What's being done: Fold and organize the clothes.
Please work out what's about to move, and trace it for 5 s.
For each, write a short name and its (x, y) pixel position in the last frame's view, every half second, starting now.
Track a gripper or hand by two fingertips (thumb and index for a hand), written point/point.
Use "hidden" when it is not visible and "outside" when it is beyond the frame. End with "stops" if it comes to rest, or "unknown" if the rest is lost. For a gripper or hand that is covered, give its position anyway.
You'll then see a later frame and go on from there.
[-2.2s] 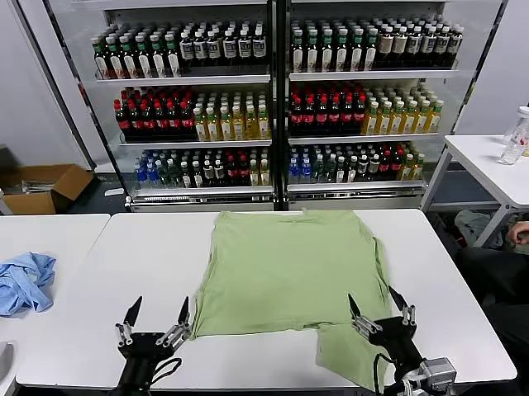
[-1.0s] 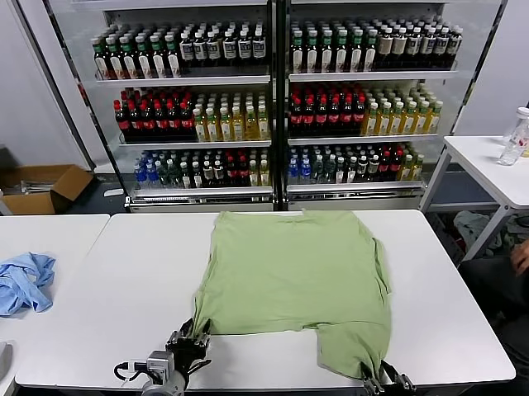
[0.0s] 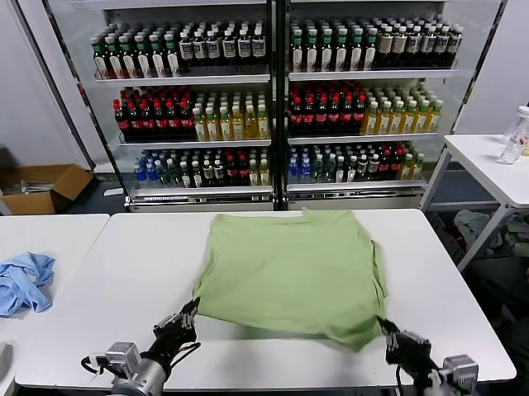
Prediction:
green shirt: (293, 276) (292, 261) (292, 255) (292, 255) (292, 255) (293, 257) (293, 273) (291, 296) (289, 303) stops
robot's left gripper: (198, 297)/(200, 297) (200, 269)/(202, 269) (205, 255)/(209, 255) (196, 262)/(216, 262) (202, 275)/(225, 274) (209, 280)/(216, 280) (211, 297)/(213, 297) (182, 324)/(189, 323) (159, 304)/(186, 301) (171, 268)/(201, 265) (184, 250)/(212, 249)
robot's right gripper: (379, 317)/(377, 317) (375, 265)/(373, 265) (359, 245)/(356, 246) (376, 256)/(355, 262) (386, 286)/(360, 290) (373, 295)/(366, 296) (376, 311)/(373, 312) (387, 334)/(379, 336) (396, 289)/(367, 296) (382, 245)/(352, 250) (365, 230)/(338, 233)

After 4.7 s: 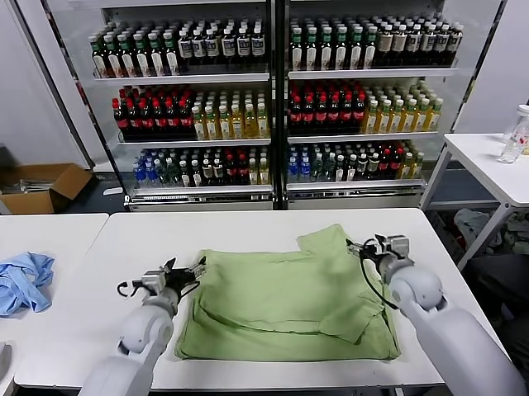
green shirt: (289, 303) (289, 303) (289, 303) (289, 304) (289, 299) (289, 312) (289, 322) (290, 322) (287, 322) (222, 318) (194, 312)
human hand: outside outside outside outside (496, 259)/(487, 262) (507, 253)/(498, 256) (509, 253)/(502, 257) (510, 254)/(503, 257) (511, 255)/(503, 258) (508, 257)/(500, 262) (512, 256)/(505, 259)
robot's left gripper: (178, 257)/(206, 255) (189, 251)/(215, 250) (204, 255)/(214, 255) (206, 257)/(207, 257) (192, 251)/(194, 251) (197, 275)/(199, 275) (191, 289)/(207, 289) (187, 307)/(209, 307) (196, 317)/(199, 317) (127, 302)/(129, 301) (121, 270)/(123, 269)
robot's right gripper: (375, 237)/(347, 241) (359, 233)/(333, 235) (349, 243)/(335, 245) (344, 243)/(342, 243) (352, 228)/(350, 228) (371, 257)/(369, 257) (387, 285)/(373, 287) (400, 288)/(367, 295) (404, 284)/(369, 291) (407, 276)/(372, 282) (405, 276)/(370, 282)

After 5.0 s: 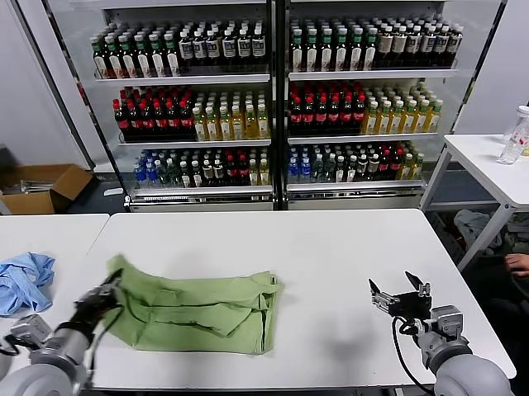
green shirt: (194, 312) (215, 312) (223, 313) (223, 313) (223, 313) (230, 314) (216, 311) (148, 297) (151, 290) (207, 283) (240, 291)
robot's left gripper: (121, 270)/(123, 269) (210, 272)/(212, 272) (227, 272)/(240, 267) (175, 292)/(205, 286) (165, 302)/(195, 297) (188, 304)/(199, 300) (189, 293)/(190, 292) (114, 266)/(115, 265) (146, 261)/(147, 260) (245, 264)/(247, 263) (267, 258)/(281, 253)
robot's right gripper: (405, 276)/(370, 282) (402, 276)/(367, 282) (402, 275)/(368, 281) (400, 278)/(366, 284) (403, 278)/(368, 285) (407, 277)/(371, 284) (411, 275)/(375, 281) (409, 270)/(372, 277) (402, 270)/(366, 277) (400, 267)/(364, 274) (382, 267)/(347, 273)

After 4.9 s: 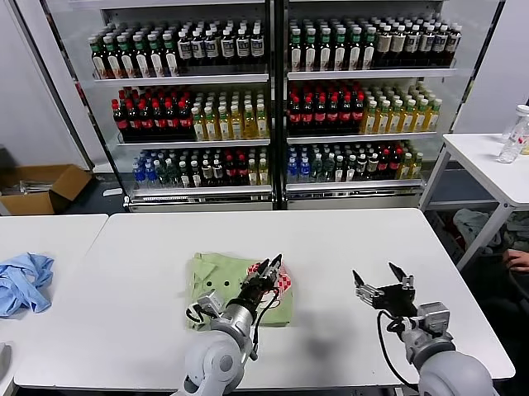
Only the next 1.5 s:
robot's left gripper: (270, 260)/(281, 255) (195, 254)/(223, 247) (150, 262)/(183, 256) (138, 265)/(173, 259)
robot's right gripper: (389, 267)/(354, 273) (330, 275)/(300, 278) (306, 284)/(276, 288) (292, 288)/(274, 291)

